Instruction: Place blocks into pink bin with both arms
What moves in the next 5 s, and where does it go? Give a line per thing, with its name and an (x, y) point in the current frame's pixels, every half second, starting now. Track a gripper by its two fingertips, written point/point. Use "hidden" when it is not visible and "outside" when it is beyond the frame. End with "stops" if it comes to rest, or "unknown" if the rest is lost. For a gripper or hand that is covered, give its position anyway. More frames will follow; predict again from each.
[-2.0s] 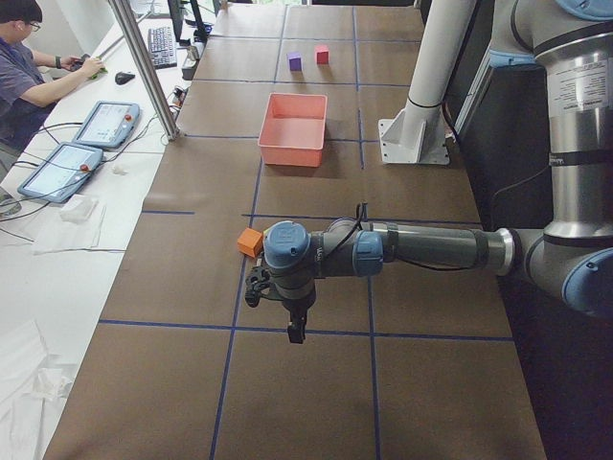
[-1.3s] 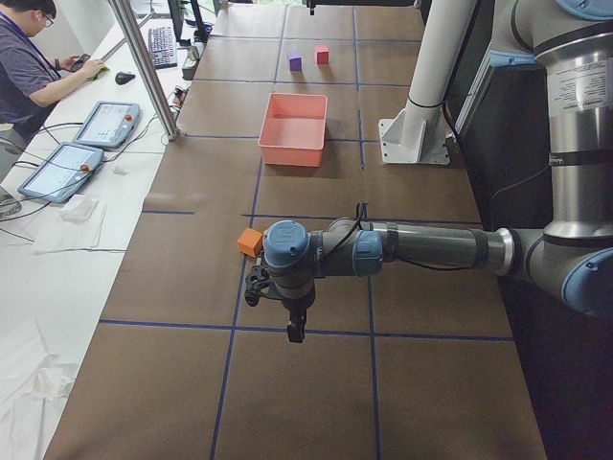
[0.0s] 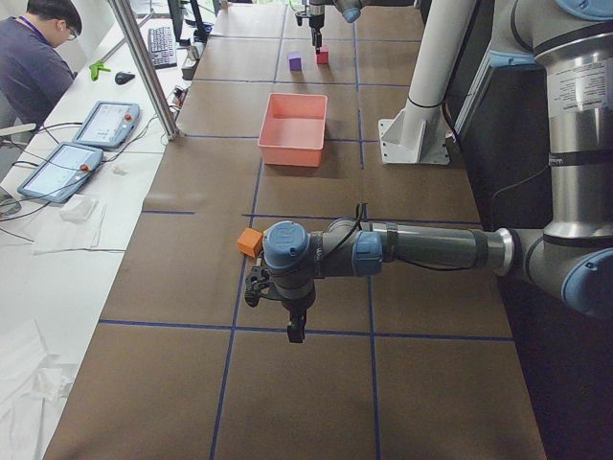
red block: (322, 55) (322, 55) (320, 59) (313, 72) (307, 84) (301, 102) (295, 128) (293, 137) stops
robot's left gripper: (301, 337)/(306, 302) (302, 339)/(307, 305) (301, 338)/(306, 304) (300, 336)/(306, 302) (300, 336)/(305, 301) (298, 332)/(304, 298) (259, 303)/(273, 273) (239, 283)/(255, 256) (242, 261)/(255, 238) (248, 248)/(258, 227) (251, 247)/(259, 231)
robot's right gripper: (318, 55)/(316, 47) (324, 60)/(321, 51) (324, 61)/(322, 55) (315, 62)/(314, 57) (305, 80)/(306, 74) (303, 100)/(307, 89) (298, 96)/(303, 84) (289, 75)/(290, 64) (284, 48)/(282, 38) (292, 32)/(287, 23) (293, 31)/(288, 22)

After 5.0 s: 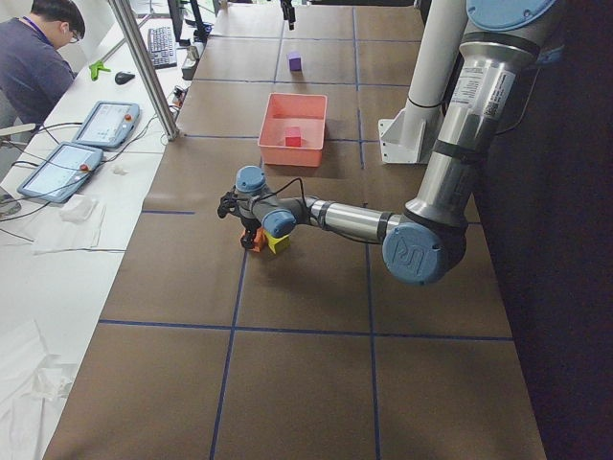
orange block: (254, 240) (246, 218) (255, 162) (269, 138) (287, 128) (305, 119) stops
robot's left gripper: (251, 247)/(259, 231) (245, 226)/(250, 213) (250, 172)/(252, 159) (282, 126)/(281, 114) (297, 110)/(294, 94) (298, 109)/(295, 93) (298, 111)/(295, 94) (298, 111)/(295, 94) (299, 111)/(295, 94) (301, 122)/(301, 105) (286, 145)/(293, 128)
robot's right gripper: (293, 31)/(288, 22) (296, 28)/(290, 19) (302, 22)/(294, 14) (304, 22)/(296, 14) (303, 22)/(295, 15) (297, 42)/(291, 34) (296, 57)/(290, 49) (300, 67)/(294, 58) (297, 69)/(294, 63) (293, 65)/(291, 58) (294, 71)/(295, 65)

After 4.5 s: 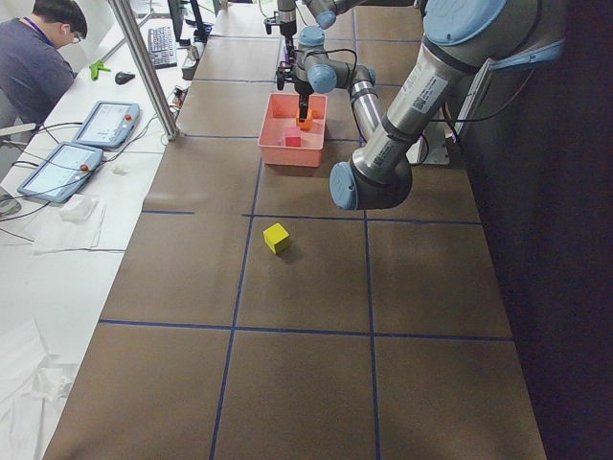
purple block: hidden hidden hidden (316, 106) (314, 118) (311, 129) stops
yellow block: (276, 238) (276, 238) (276, 238) (276, 238) (276, 238) (276, 238) (276, 238) (277, 239) (276, 233) (273, 214) (269, 196)
robot's left gripper: (301, 122)/(301, 105) (286, 145)/(293, 128) (263, 173)/(276, 156) (253, 195)/(270, 177) (250, 215)/(271, 200) (246, 233)/(268, 219) (253, 243)/(274, 228) (264, 244)/(284, 228) (270, 247)/(290, 232) (274, 243)/(289, 231) (269, 218)/(279, 208)
robot's right gripper: (293, 65)/(291, 58) (294, 71)/(295, 65) (307, 96)/(310, 89) (316, 115)/(320, 104) (314, 110)/(317, 98) (314, 107)/(317, 94) (314, 106)/(317, 94) (314, 106)/(318, 94) (314, 107)/(318, 94) (314, 105)/(317, 93) (307, 94)/(309, 83)

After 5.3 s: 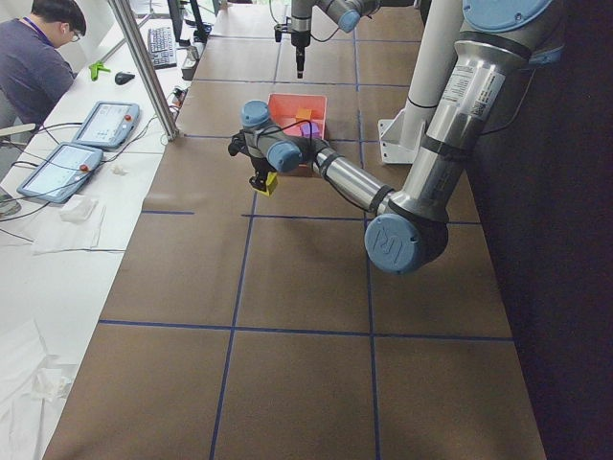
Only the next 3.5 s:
yellow block: (266, 183) (275, 136) (280, 127) (284, 137) (288, 146) stops
robot's left gripper: (265, 191)/(273, 180) (273, 145)/(276, 133) (290, 121)/(291, 109) (289, 133)/(294, 117) (270, 159)/(279, 142) (241, 207)/(256, 188) (248, 278)/(262, 251) (280, 320)/(290, 289)
robot's right gripper: (301, 79)/(301, 68) (295, 56)/(292, 46) (298, 38)/(292, 28) (302, 27)/(295, 18) (313, 9)/(306, 1) outside stops

